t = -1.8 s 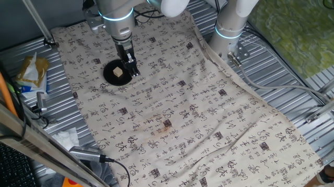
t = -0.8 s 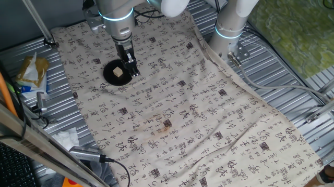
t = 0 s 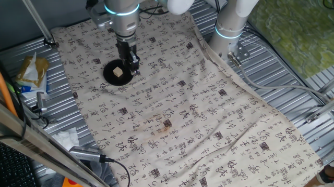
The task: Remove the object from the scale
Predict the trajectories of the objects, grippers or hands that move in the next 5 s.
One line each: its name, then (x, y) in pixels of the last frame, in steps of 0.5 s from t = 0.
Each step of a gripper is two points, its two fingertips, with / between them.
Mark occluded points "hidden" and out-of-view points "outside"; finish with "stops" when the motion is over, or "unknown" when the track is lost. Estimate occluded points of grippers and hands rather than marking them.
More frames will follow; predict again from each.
gripper: (133, 74)/(125, 63) (131, 71)/(127, 68) (129, 69)/(129, 69) (129, 69)/(129, 69) (129, 72)/(126, 68) (130, 74)/(121, 65) (129, 75)/(117, 65) (124, 74)/(111, 64) (123, 75)/(110, 65) (121, 75)/(108, 65) (120, 74)/(107, 65)

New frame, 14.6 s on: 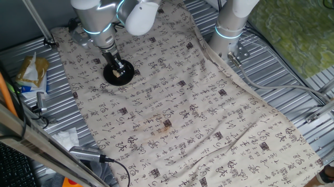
small wooden block: (117, 72) (117, 75) (118, 81) (122, 91) (125, 100) (126, 109) stops
gripper: (121, 75)/(117, 71) (120, 76)/(117, 73) (121, 83)/(117, 79) (124, 94)/(121, 90) (127, 103)/(124, 99) (129, 110)/(126, 106) stops

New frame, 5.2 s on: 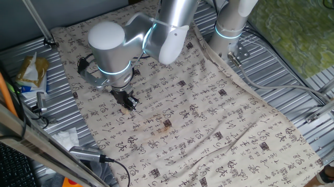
small wooden block: (127, 109) (133, 116) (146, 126) (151, 131) stops
gripper: (130, 110)/(125, 107) (135, 116)/(130, 113) (145, 126)/(141, 121) (153, 133)/(149, 129) stops

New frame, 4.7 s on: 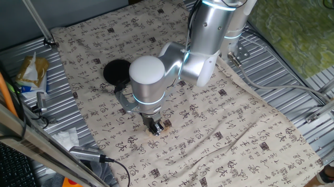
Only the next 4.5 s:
gripper: (154, 134)/(151, 129) (154, 134)/(150, 129) (156, 136)/(147, 124) (156, 136)/(147, 124) (156, 136)/(147, 124) (156, 136)/(147, 124) (155, 134)/(147, 124) (150, 120)/(146, 116) (144, 116)/(144, 116) (139, 111)/(139, 111)

